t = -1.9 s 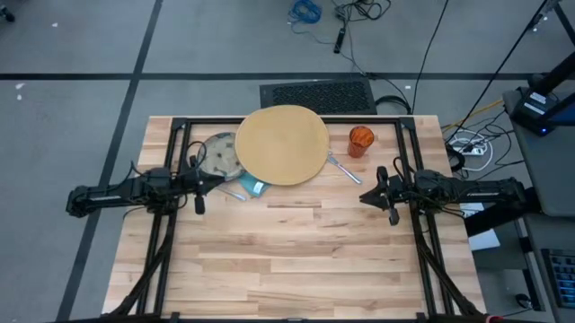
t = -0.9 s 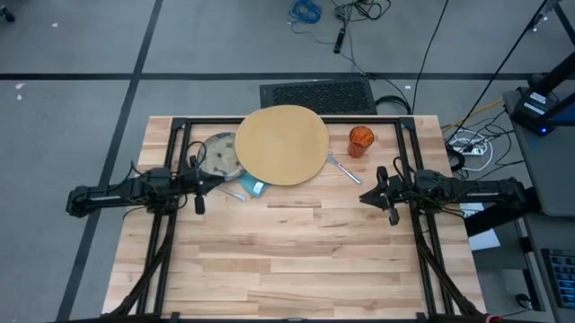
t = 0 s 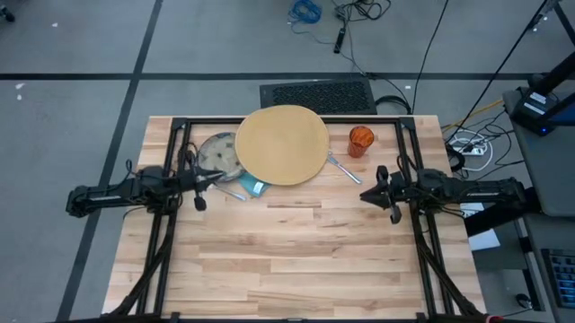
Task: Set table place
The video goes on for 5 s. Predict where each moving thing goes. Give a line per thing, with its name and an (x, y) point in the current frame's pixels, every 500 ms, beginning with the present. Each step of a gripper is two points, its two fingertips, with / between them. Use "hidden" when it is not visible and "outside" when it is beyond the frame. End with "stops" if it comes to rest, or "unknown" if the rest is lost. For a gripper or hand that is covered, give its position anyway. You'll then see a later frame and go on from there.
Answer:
robot's left gripper: (224, 174)/(224, 175) (223, 171)/(223, 172) (221, 166)/(222, 167) (230, 124)/(234, 131) (213, 84)/(219, 94) (219, 104)/(225, 111) (239, 123)/(245, 126) (226, 141)/(233, 142) (238, 146)/(244, 146) (247, 144)/(248, 144) (255, 146)/(255, 146)
robot's right gripper: (360, 198)/(359, 196) (360, 189)/(360, 187) (361, 183)/(360, 181) (358, 156)/(359, 148) (374, 116)/(378, 103) (364, 116)/(369, 106) (359, 137)/(362, 126) (359, 149)/(361, 137) (351, 153)/(354, 141) (349, 153)/(351, 142) (345, 163)/(347, 152)

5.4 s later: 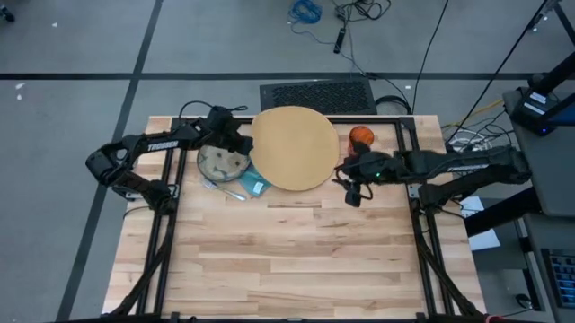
round tan placemat: (294, 148) (300, 152) (304, 155) (304, 156) (303, 155) (302, 153) (302, 153) (298, 153) (295, 164) (296, 191) (296, 220)
robot's left gripper: (253, 147)/(253, 147) (263, 151)/(263, 151) (266, 151)/(266, 151) (263, 145)/(263, 145) (265, 148)/(265, 148) (269, 155)/(269, 155) (271, 159)/(271, 159) (269, 160)/(269, 160) (265, 175)/(265, 175) (265, 200)/(265, 200) (261, 234)/(261, 234)
robot's right gripper: (332, 180)/(334, 171) (324, 198)/(324, 189) (315, 198)/(315, 189) (310, 208)/(310, 199) (310, 204)/(309, 195) (308, 195)/(308, 188) (309, 190)/(309, 190) (306, 188)/(306, 187) (300, 193)/(300, 193) (308, 218)/(308, 218) (315, 248)/(315, 248)

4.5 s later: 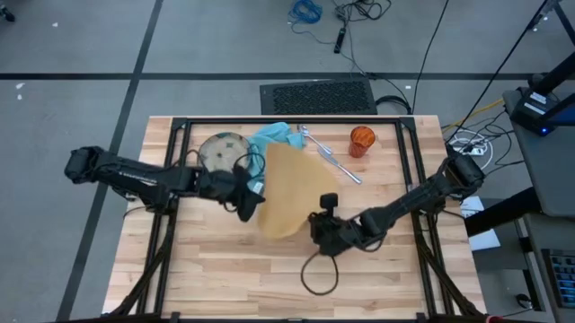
round tan placemat: (296, 191) (296, 220) (298, 231) (299, 243) (301, 254) stops
robot's left gripper: (265, 200)/(265, 200) (261, 234)/(261, 234) (263, 254)/(263, 254) (263, 259)/(263, 260) (260, 261)/(262, 267) (241, 192)/(247, 196) (215, 166)/(222, 168) (198, 161)/(206, 162) (195, 162)/(202, 161) (201, 164)/(207, 162) (212, 157)/(215, 155)
robot's right gripper: (308, 218)/(308, 218) (315, 248)/(315, 248) (317, 268)/(317, 268) (322, 285)/(321, 282) (322, 292)/(319, 280) (302, 256)/(301, 245) (275, 194)/(278, 185) (267, 175)/(271, 170) (250, 183)/(253, 176) (252, 178)/(255, 171) (254, 172)/(257, 165)

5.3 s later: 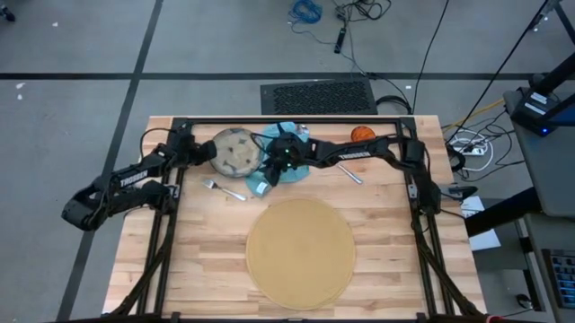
blue patterned plate: (235, 153) (240, 150) (246, 154) (252, 158) (266, 184) (280, 210) (287, 231) (294, 253) (295, 256) (297, 258) (299, 260)
robot's left gripper: (215, 154)/(215, 154) (219, 147)/(219, 147) (220, 140)/(220, 140) (231, 151)/(231, 151) (244, 177)/(244, 177) (262, 196)/(262, 196) (270, 215)/(270, 215) (281, 230)/(281, 230) (281, 232)/(281, 232) (285, 236)/(286, 237) (285, 232)/(287, 235)
robot's right gripper: (259, 170)/(262, 164) (259, 174)/(262, 168) (262, 173)/(265, 166) (272, 169)/(274, 159) (299, 162)/(301, 152) (316, 161)/(319, 151) (323, 156)/(327, 146) (322, 157)/(326, 147) (322, 158)/(326, 148) stops

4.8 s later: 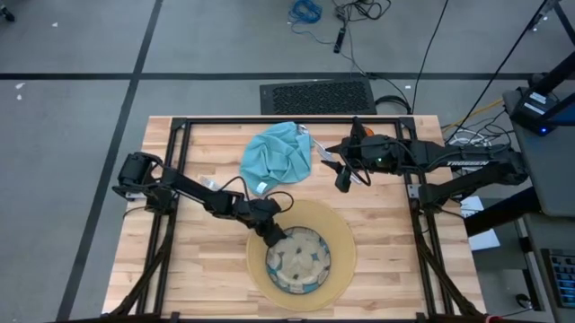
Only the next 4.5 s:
robot's left gripper: (285, 234)/(287, 237) (289, 229)/(291, 232) (286, 227)/(289, 231) (261, 191)/(265, 196) (258, 176)/(262, 181) (267, 181)/(271, 186) (267, 172)/(272, 177) (274, 176)/(274, 177) (268, 159)/(268, 159) (260, 152)/(260, 152)
robot's right gripper: (322, 161)/(325, 151) (323, 162)/(326, 152) (325, 163)/(328, 154) (321, 167)/(325, 158) (301, 179)/(304, 171) (300, 183)/(302, 175) (300, 186)/(302, 177) (298, 186)/(300, 177) (299, 188)/(301, 179) (305, 190)/(305, 181)

